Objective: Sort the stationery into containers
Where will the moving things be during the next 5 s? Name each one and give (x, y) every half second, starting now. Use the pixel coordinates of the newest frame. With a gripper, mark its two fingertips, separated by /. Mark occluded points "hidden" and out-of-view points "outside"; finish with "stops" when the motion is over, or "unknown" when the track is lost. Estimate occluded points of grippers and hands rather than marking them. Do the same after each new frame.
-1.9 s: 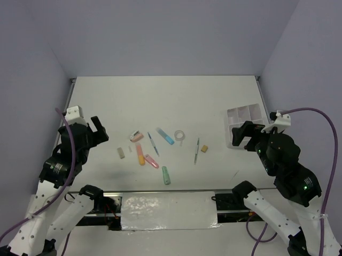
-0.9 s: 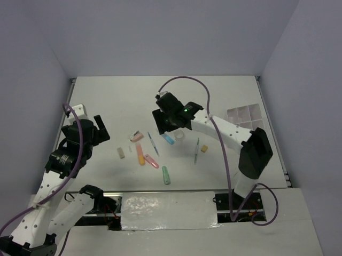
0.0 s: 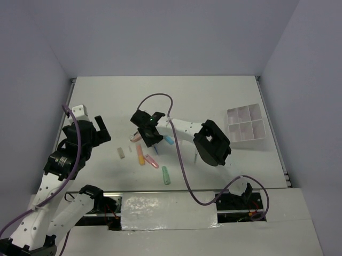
blue pen: (153, 144) (152, 143) (163, 128) (178, 129) (188, 132) (188, 135) (188, 136) (188, 136) (187, 140) (179, 151) (167, 160)
clear pen cap: (130, 149) (130, 149) (130, 149) hidden hidden (130, 149) (130, 149) hidden hidden (143, 121) (151, 125)
robot's left gripper: (86, 135)/(106, 129) (86, 135)/(106, 129) (101, 137)/(119, 131) (123, 147)/(131, 145) (125, 149)/(133, 147) (126, 148)/(134, 146) (126, 151)/(133, 148) (127, 150)/(130, 149) (129, 150)/(129, 149) (137, 127)/(137, 127) (154, 126)/(154, 126)
robot's right gripper: (151, 146)/(157, 143) (151, 144)/(152, 143) (161, 129)/(162, 129) (188, 129)/(189, 128) (188, 133)/(189, 133) (187, 135)/(188, 134) (187, 137)/(189, 136) (187, 137)/(189, 137) (187, 141)/(188, 141) (183, 149)/(184, 148) (161, 167)/(162, 166)

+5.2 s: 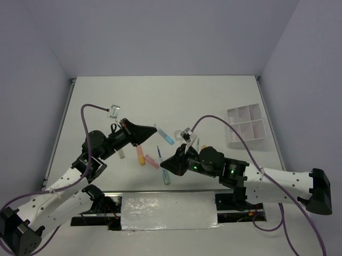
blue pen: (162, 162) (161, 158) (161, 156) (161, 154) (161, 154) (161, 154) (160, 155) (160, 153) (160, 152) (160, 151) (158, 146)
robot's right gripper: (161, 163)/(162, 163) (160, 158)/(161, 158) (160, 156)/(161, 155) (160, 154)/(161, 153) (160, 153)/(161, 153) (160, 154)/(161, 153) (159, 155)/(160, 154) (159, 153)/(160, 153) (159, 152)/(160, 152) (159, 150)/(160, 149) (157, 144)/(158, 144)

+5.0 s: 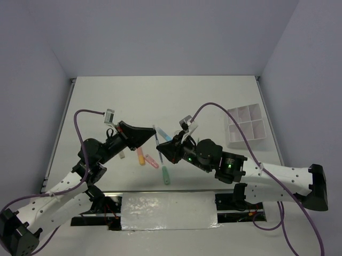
blue pen: (158, 147) (156, 143) (156, 142) (156, 142) (156, 145) (157, 147) (156, 147) (156, 146) (157, 142) (156, 138) (156, 133)
robot's left gripper: (155, 130)/(155, 130) (154, 128)/(155, 130) (153, 129)/(156, 133) (156, 132)/(158, 135) (159, 137)/(159, 138) (157, 136)/(159, 142) (150, 126)/(154, 133) (154, 128)/(155, 129) (154, 126)/(154, 126) (154, 122)/(154, 122) (161, 120)/(161, 120)
robot's right gripper: (158, 145)/(159, 144) (155, 142)/(156, 141) (155, 142)/(156, 141) (155, 143)/(156, 142) (151, 148)/(157, 140) (152, 146)/(152, 145) (151, 147)/(152, 146) (151, 147)/(152, 146) (153, 141)/(153, 140) (151, 136)/(151, 135) (151, 134)/(152, 133)

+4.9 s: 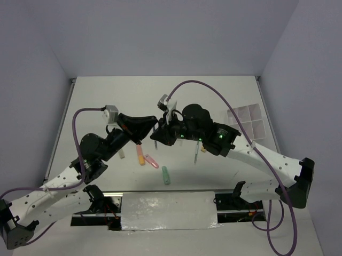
blue pen: (155, 134) (158, 131) (187, 112) hidden hidden hidden hidden hidden hidden hidden hidden
clear pen cap: hidden (162, 118) (192, 103) hidden hidden hidden hidden hidden hidden hidden hidden
robot's left gripper: (159, 120)/(159, 120) (150, 119)/(162, 125) (126, 123)/(144, 120) (119, 145)/(138, 148) (125, 146)/(143, 151) (127, 147)/(145, 153) (128, 147)/(146, 153) (128, 148)/(146, 153) (127, 144)/(146, 147) (127, 137)/(147, 139) (119, 139)/(138, 142)
robot's right gripper: (151, 134)/(152, 133) (153, 134)/(153, 133) (181, 113)/(182, 113) (240, 90)/(241, 91) (262, 93)/(263, 94) (262, 100)/(263, 101) (257, 103)/(265, 108) (252, 96)/(264, 103) (201, 113)/(213, 114) (195, 146)/(204, 146) (194, 152)/(200, 152)

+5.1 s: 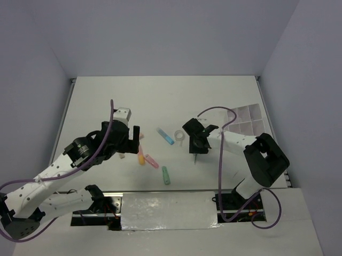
green pen: (197, 151) (193, 150) (194, 141) (215, 135) (220, 138) (219, 140) (219, 140) (219, 140) (219, 140) (217, 140) (203, 143)
clear pen cap: (181, 143) (181, 143) (181, 143) hidden hidden hidden hidden hidden hidden hidden (177, 126)
robot's left gripper: (119, 139)/(138, 142) (119, 142)/(138, 146) (136, 143)/(154, 146) (174, 143)/(184, 145) (178, 143)/(188, 146) (176, 143)/(184, 146) (177, 143)/(183, 145) (178, 143)/(182, 144) (180, 144)/(181, 145) (177, 148)/(179, 148) (179, 128)/(181, 129)
robot's right gripper: (193, 152)/(200, 152) (192, 149)/(193, 149) (195, 140)/(195, 140) (218, 136)/(218, 136) (221, 138)/(221, 138) (220, 139)/(220, 139) (219, 140)/(219, 140) (219, 140)/(219, 140) (219, 140)/(219, 140) (218, 140)/(218, 140) (204, 143)/(204, 143)

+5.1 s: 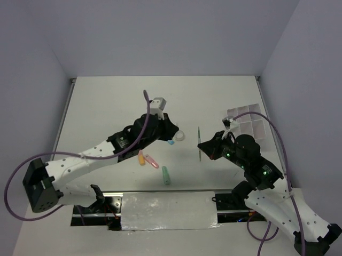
green pen: (199, 144) (184, 151) (176, 153) (177, 150) (176, 149) (177, 148) stops
clear pen cap: (177, 126) (173, 124) (170, 123) (172, 124) stops
robot's right gripper: (199, 144)/(199, 144) (180, 153)/(180, 153) (176, 153)/(176, 153) (176, 150)/(176, 150) (176, 150)/(176, 150) (177, 148)/(177, 148) stops

